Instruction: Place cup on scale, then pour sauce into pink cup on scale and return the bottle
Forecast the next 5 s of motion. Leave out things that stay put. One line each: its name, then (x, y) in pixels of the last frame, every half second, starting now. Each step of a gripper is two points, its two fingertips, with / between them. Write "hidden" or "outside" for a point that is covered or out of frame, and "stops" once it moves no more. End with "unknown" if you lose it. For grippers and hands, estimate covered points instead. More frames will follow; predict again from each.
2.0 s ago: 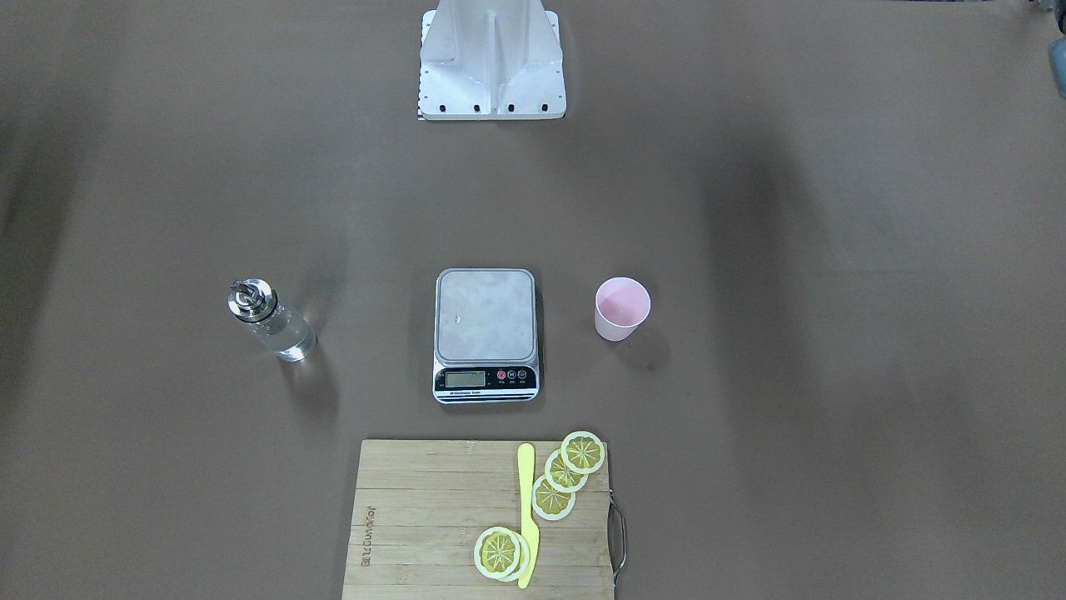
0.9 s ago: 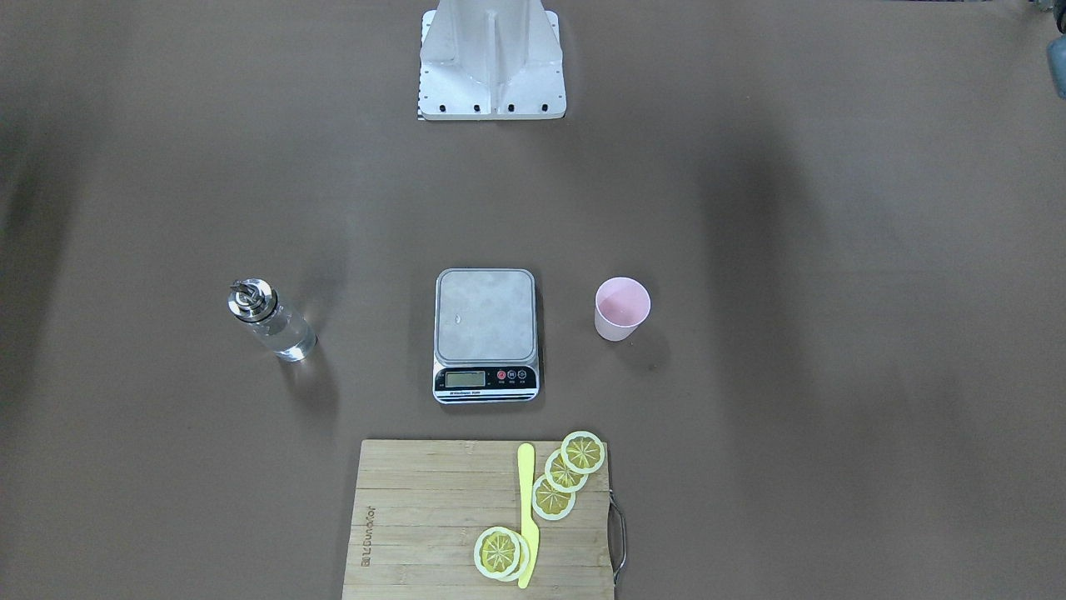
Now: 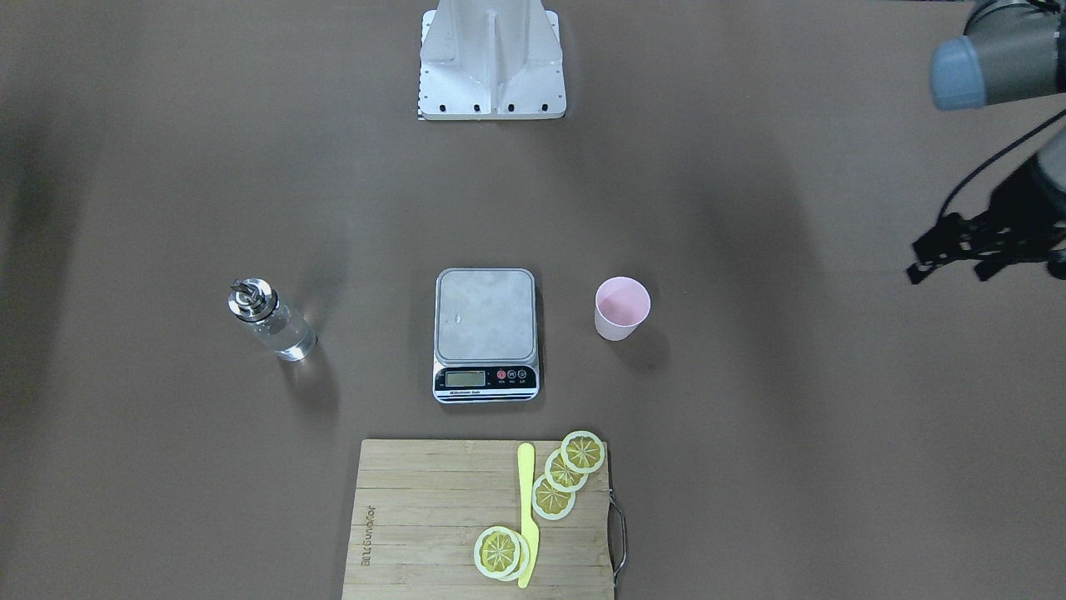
pink cup: (621, 310) (621, 310) (621, 310) (621, 310) (621, 310) (588, 309) (548, 308) (523, 308) (497, 307) stops
robot's left gripper: (922, 277)/(861, 281) (743, 274)/(685, 285) (695, 282)/(638, 294) (678, 292)/(625, 301) (662, 300)/(631, 307) (627, 304)/(626, 305) (571, 296)/(570, 297) (518, 296)/(516, 296) (514, 295)/(511, 296) (600, 261)/(558, 274) (706, 270)/(644, 288)
robot's right gripper: outside outside outside outside outside outside outside outside outside (81, 182)/outside (227, 165)/(147, 186)

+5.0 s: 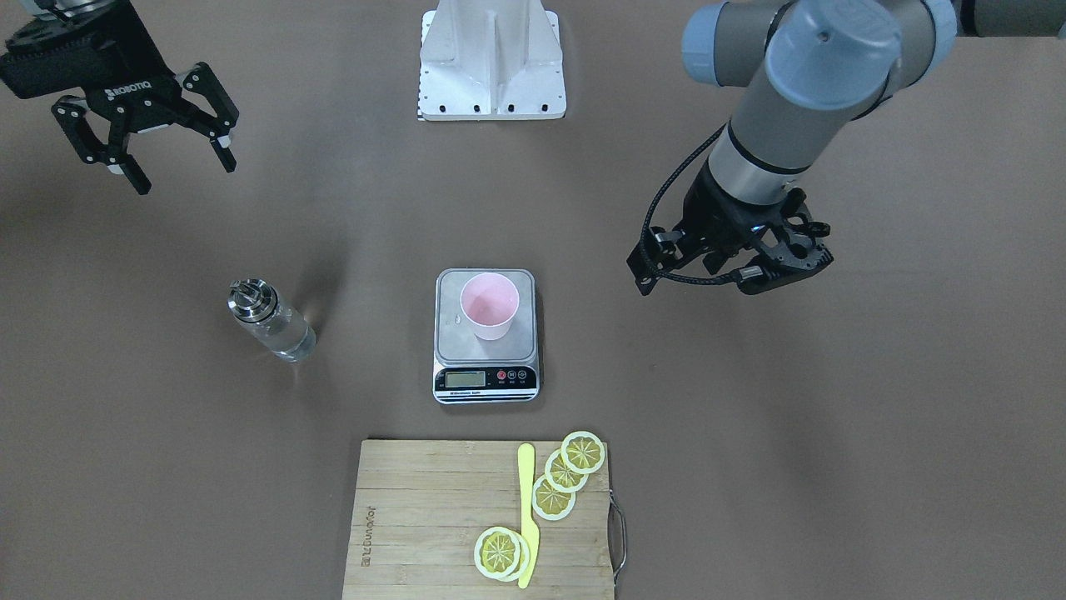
clear glass bottle with metal spout: (273, 322) (273, 322) (273, 322) (273, 322) (273, 322) (273, 322) (274, 324) (288, 319) (317, 305) (344, 293) (354, 291)
robot's left gripper: (706, 270)/(644, 288) (755, 285)/(692, 302) (790, 294)/(726, 312) (795, 297)/(732, 316) (794, 300)/(732, 319) (794, 301)/(732, 320) (794, 301)/(732, 320) (796, 301)/(733, 321) (849, 311)/(783, 328) (968, 318)/(894, 326) (984, 321)/(912, 329)
robot's right gripper: (227, 165)/(147, 186) (249, 232)/(179, 246) (278, 269)/(214, 286) (300, 275)/(238, 293) (303, 294)/(238, 312) (306, 316)/(239, 332) (307, 324)/(243, 340) (306, 343)/(256, 354) (329, 334)/(271, 341) (369, 307)/(330, 305) (380, 308)/(360, 295)

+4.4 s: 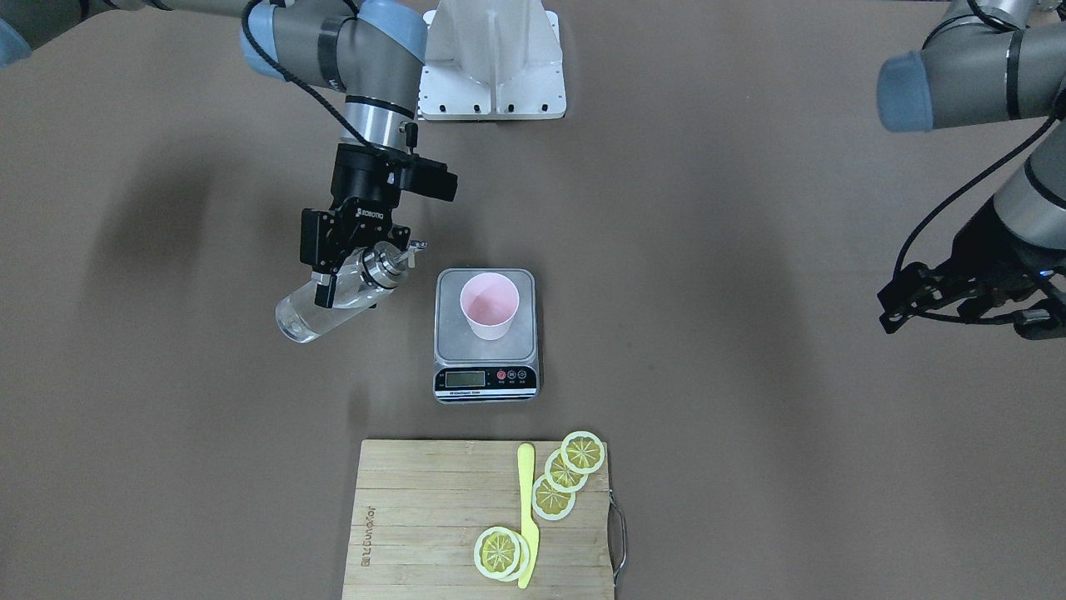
clear glass bottle with metal spout: (343, 293) (353, 291) (362, 289) (360, 298) (356, 307) (349, 312) (307, 311) (265, 310) (234, 314) (230, 327) (229, 333)
robot's left gripper: (959, 318)/(886, 326) (984, 320)/(911, 328) (987, 331)/(915, 339) (989, 341)/(920, 349) stops
robot's right gripper: (365, 308)/(323, 307) (381, 309)/(358, 298) (374, 306)/(366, 286) (365, 319)/(363, 297) (364, 327)/(358, 305) (370, 330)/(345, 315) (328, 317)/(275, 313) (277, 321)/(216, 323) (261, 331)/(204, 336) (259, 342)/(205, 350) (263, 352)/(212, 369)

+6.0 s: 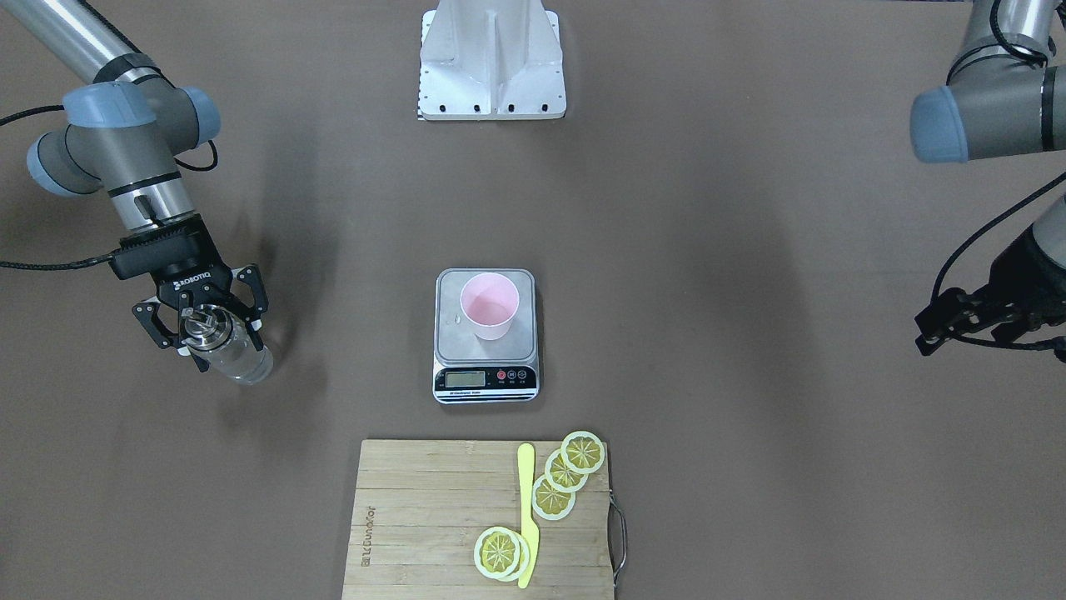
robot's left gripper: (995, 341)/(923, 348) (995, 341)/(924, 348) (996, 342)/(924, 349) (996, 342)/(925, 349) (997, 342)/(925, 350) (997, 342)/(925, 349) (1011, 344)/(938, 350) outside outside outside outside
robot's right gripper: (258, 351)/(209, 369) (259, 352)/(210, 370) (262, 351)/(214, 369) (266, 343)/(203, 368) (252, 323)/(186, 351) (217, 282)/(156, 311) (59, 307)/outside outside outside outside outside

